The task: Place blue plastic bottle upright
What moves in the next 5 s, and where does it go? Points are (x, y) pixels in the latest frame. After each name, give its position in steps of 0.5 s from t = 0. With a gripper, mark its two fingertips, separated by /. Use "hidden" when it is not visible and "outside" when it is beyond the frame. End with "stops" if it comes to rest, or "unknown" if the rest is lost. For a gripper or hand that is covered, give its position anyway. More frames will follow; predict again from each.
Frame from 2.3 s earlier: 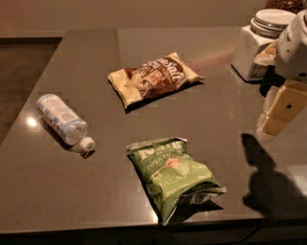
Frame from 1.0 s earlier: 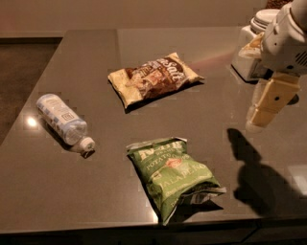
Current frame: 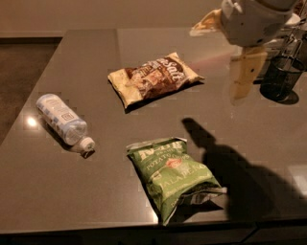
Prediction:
robot gripper with yellow fingers: (191, 33)/(236, 102) (169, 41)/(228, 106) (146, 56)/(223, 111) (138, 56)/(219, 102) (120, 58)/(203, 93) (96, 78)/(177, 92) (74, 98)/(154, 95) (55, 118)/(132, 101) (35, 138)/(110, 108) (27, 140)/(100, 111) (37, 136)/(89, 116)

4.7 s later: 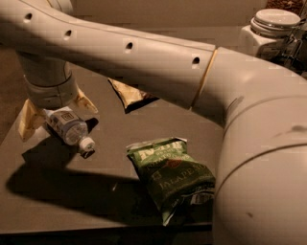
clear plastic bottle with blue label: (64, 121) (66, 122) (66, 116) (58, 97) (55, 82) (75, 77) (94, 75) (100, 76) (101, 78) (111, 76) (118, 78)
robot gripper with yellow fingers: (24, 140)/(97, 112) (43, 134)/(86, 118) (48, 126)/(82, 116) (39, 103)/(77, 103) (34, 81)/(74, 93) (56, 70)/(91, 91) (77, 63)/(106, 90) (86, 61)/(111, 91) (88, 61)/(112, 93) (102, 58)/(118, 94) (110, 59)/(122, 97)

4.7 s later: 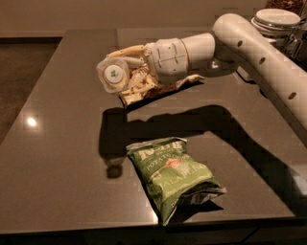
clear plastic bottle with blue label: (114, 76) (120, 78) (126, 81) (127, 83) (126, 82) (122, 76) (128, 74) (137, 77) (141, 79) (149, 73) (156, 67)
robot gripper with yellow fingers: (106, 57)/(120, 94) (112, 60)/(122, 98) (117, 63)/(125, 101) (118, 67)/(132, 103) (117, 65)/(128, 101) (116, 58)/(126, 96) (122, 56)/(128, 95) (136, 60)/(133, 98) (143, 65)/(136, 101) (154, 59)/(139, 88) (162, 56)/(145, 81)

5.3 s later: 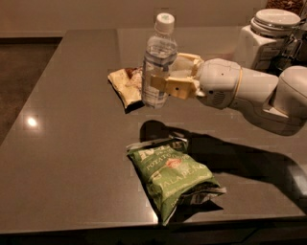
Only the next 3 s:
clear plastic bottle with blue label: (159, 65) (154, 74) (149, 82) (146, 90) (142, 97) (140, 103) (138, 106)
robot gripper with yellow fingers: (165, 55)/(148, 79) (159, 64)/(144, 88) (153, 73)/(141, 97) (149, 79)/(138, 103) (146, 86)/(135, 109) (143, 92)/(132, 114) (141, 95)/(130, 117)

